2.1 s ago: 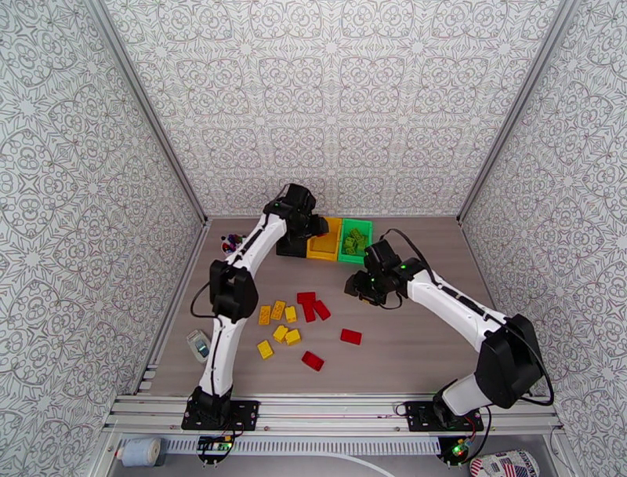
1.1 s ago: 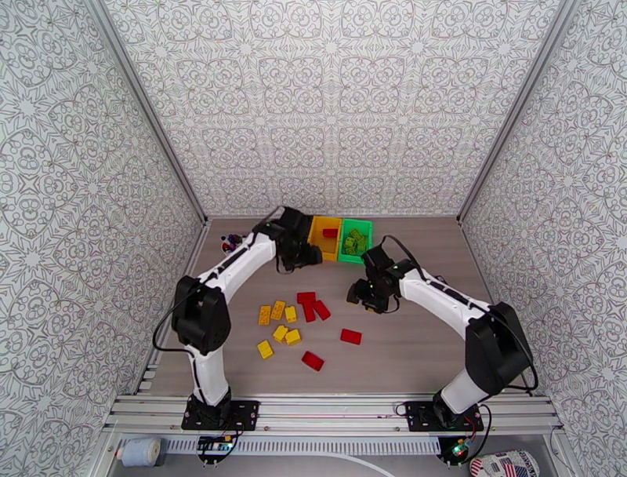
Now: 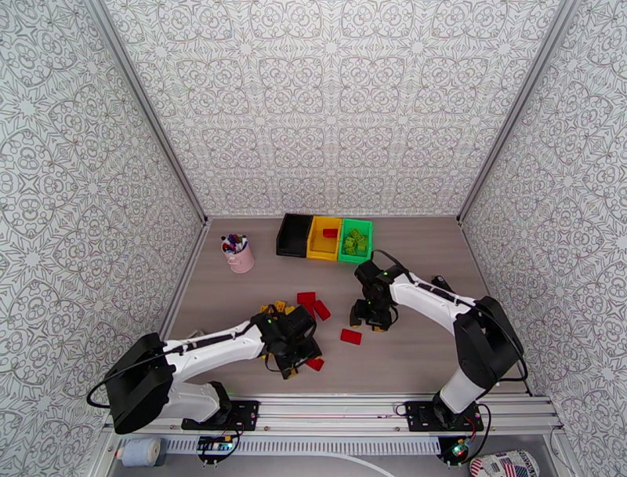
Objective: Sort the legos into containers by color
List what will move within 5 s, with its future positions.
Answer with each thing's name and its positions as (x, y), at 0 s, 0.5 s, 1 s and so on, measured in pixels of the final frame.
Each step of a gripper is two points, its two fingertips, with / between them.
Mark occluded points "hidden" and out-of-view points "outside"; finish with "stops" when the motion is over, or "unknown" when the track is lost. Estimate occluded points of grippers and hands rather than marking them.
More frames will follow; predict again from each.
red lego brick: (312, 360) (315, 360) (315, 352) (315, 339) (316, 267) (322, 231) (330, 242) stops
red lego brick: (351, 337) (351, 337) (351, 337) (351, 337) (351, 337) (351, 337) (351, 337) (351, 337) (350, 340) (348, 347) (346, 350)
left gripper: (291, 376)/(319, 357) (304, 372)/(323, 356) (308, 361)/(324, 348) (308, 344)/(324, 335) (310, 273)/(322, 263) (312, 232)/(324, 219) (302, 239)/(321, 222) (287, 269)/(311, 256) (284, 306)/(310, 293) (280, 307)/(305, 292) (274, 312)/(299, 294)
right gripper: (354, 325)/(377, 329) (357, 328)/(381, 332) (357, 327)/(380, 331) (355, 322)/(376, 327) (349, 303)/(369, 310) (349, 293)/(370, 302) (353, 297)/(375, 306) (348, 307)/(370, 315) (340, 326)/(361, 331) (337, 340)/(359, 344) (336, 347)/(356, 348)

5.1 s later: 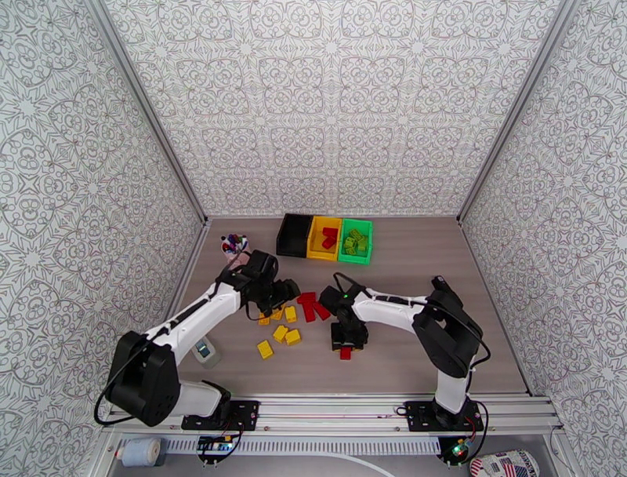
red lego brick: (346, 350) (338, 316) (331, 254) (324, 244) stops
red lego brick: (309, 312) (309, 312) (309, 312) (309, 312) (309, 312) (309, 312) (308, 312) (308, 311) (309, 308) (310, 285) (316, 249)
left gripper: (273, 313)/(298, 294) (269, 311)/(297, 291) (261, 290)/(293, 268) (264, 291)/(295, 271) (274, 297)/(302, 282) (292, 313)/(317, 307) (296, 317)/(319, 314) (298, 317)/(317, 314) (300, 312)/(318, 310) (301, 289)/(318, 286) (309, 254)/(323, 250)
right gripper: (336, 348)/(356, 348) (331, 312)/(349, 315) (328, 247)/(339, 258) (324, 220)/(335, 236) (330, 230)/(342, 244) (354, 272)/(372, 282) (365, 299)/(383, 308) (364, 299)/(382, 308) (359, 304)/(378, 312) (351, 309)/(370, 317) (355, 313)/(375, 320)

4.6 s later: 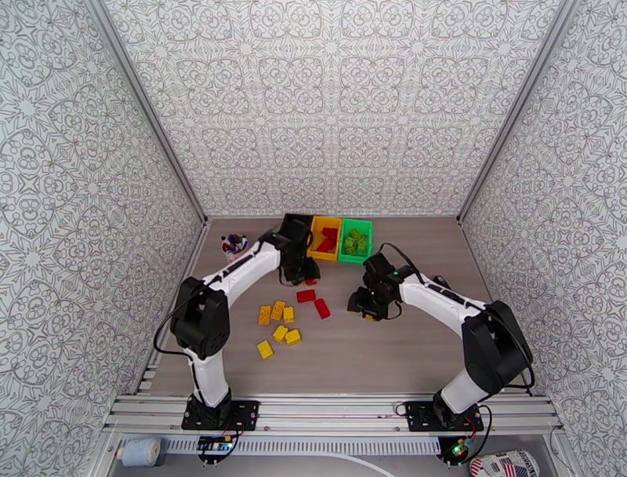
red lego brick: (310, 278) (317, 241) stops
red lego brick: (322, 308) (322, 308) (322, 308) (322, 308) (322, 308) (322, 308) (323, 308) (323, 303) (324, 278) (326, 243) (325, 232)
left gripper: (301, 282)/(317, 279) (312, 247)/(324, 242) (312, 245)/(327, 237) (312, 242)/(329, 231) (309, 241)/(330, 229) (276, 287)/(301, 270) (251, 323)/(279, 304) (257, 319)/(285, 300) (274, 289)/(300, 271) (283, 277)/(306, 260) (282, 277)/(306, 262)
right gripper: (350, 310)/(368, 318) (357, 313)/(376, 320) (358, 314)/(378, 321) (359, 314)/(379, 322) (351, 316)/(371, 323) (329, 314)/(351, 315) (312, 312)/(335, 308) (315, 305)/(333, 303) (317, 276)/(333, 278) (322, 237)/(335, 244) (323, 218)/(335, 231)

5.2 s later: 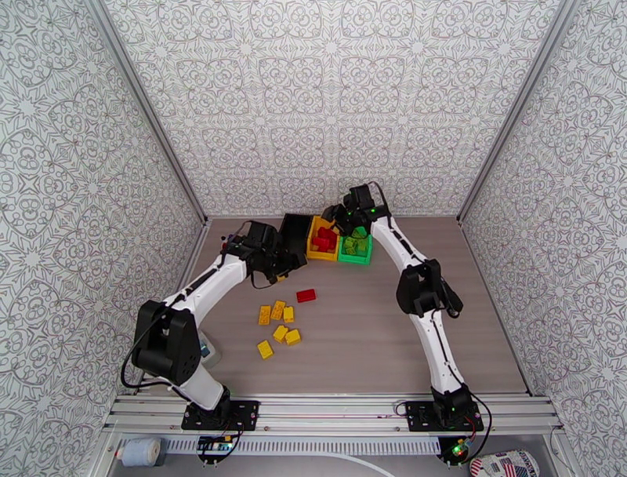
red lego brick: (306, 295) (306, 295) (306, 297) (309, 304) (310, 300) (312, 291) (312, 273) (317, 239) stops
left gripper: (280, 279)/(305, 264) (288, 281)/(312, 272) (296, 287)/(319, 283) (299, 304)/(323, 304) (302, 305)/(323, 305) (303, 295)/(322, 292) (305, 277)/(320, 273) (309, 244)/(325, 234) (304, 244)/(324, 231) (279, 282)/(305, 273) (270, 311)/(297, 304)
right gripper: (323, 216)/(336, 232) (341, 257)/(357, 271) (356, 291)/(374, 304) (356, 293)/(374, 305) (351, 296)/(369, 308) (343, 301)/(362, 312) (337, 304)/(355, 314) (340, 302)/(359, 312) (343, 301)/(361, 311) (337, 300)/(357, 307) (332, 307)/(353, 313)

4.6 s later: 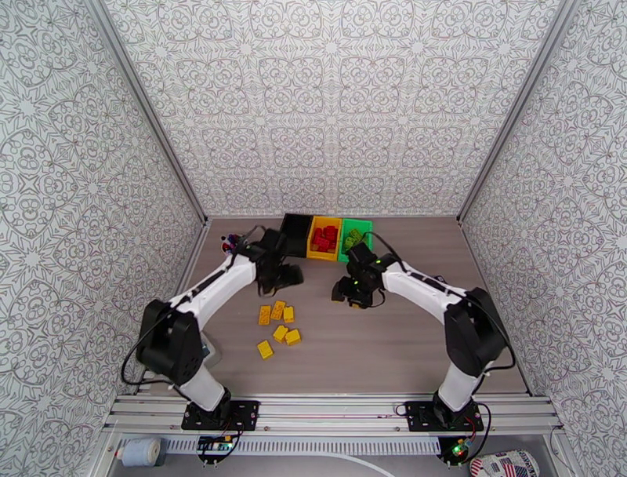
small yellow lego brick: (288, 314) (288, 314) (288, 314) (288, 314) (288, 314) (289, 304) (289, 262) (290, 232) (296, 236) stops
left gripper: (273, 291)/(301, 283) (269, 316)/(296, 309) (265, 341)/(291, 336) (271, 329)/(295, 325) (276, 318)/(298, 315) (280, 304)/(297, 301) (281, 265)/(294, 258) (279, 235)/(294, 225) (275, 241)/(294, 228) (262, 272)/(286, 262) (266, 296)/(290, 294)
right gripper: (335, 300)/(356, 306) (331, 309)/(352, 314) (327, 318)/(349, 322) (330, 319)/(350, 324) (332, 320)/(352, 325) (329, 313)/(350, 319) (318, 280)/(341, 291) (318, 252)/(340, 270) (319, 265)/(348, 275) (322, 284)/(350, 294) (311, 307)/(338, 315)

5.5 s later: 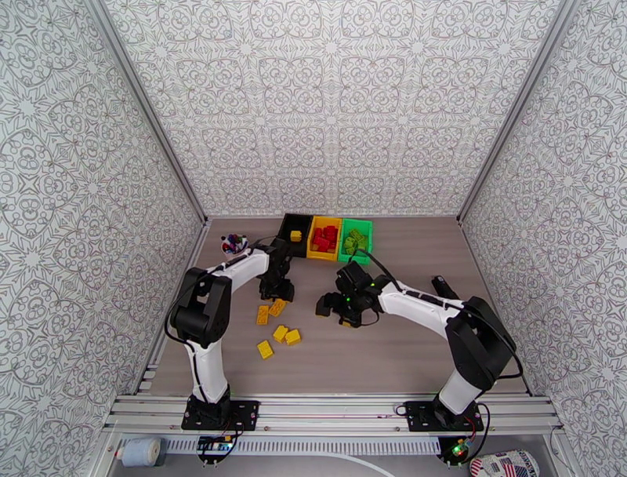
long yellow lego brick: (277, 307) (277, 308) (279, 297) (283, 268) (287, 255) (291, 246) stops
left gripper: (267, 300)/(291, 300) (268, 305)/(288, 307) (271, 296)/(288, 294) (276, 269)/(290, 263) (277, 258)/(294, 248) (276, 251)/(297, 239) (273, 267)/(299, 257) (250, 315)/(284, 303) (245, 329)/(278, 318) (245, 327)/(273, 320) (250, 322)/(270, 317)
right gripper: (319, 315)/(346, 325) (319, 314)/(345, 324) (315, 302)/(341, 313) (309, 277)/(335, 292) (315, 270)/(341, 286) (324, 268)/(349, 284) (328, 278)/(356, 292) (311, 299)/(341, 308) (307, 307)/(337, 315) stops

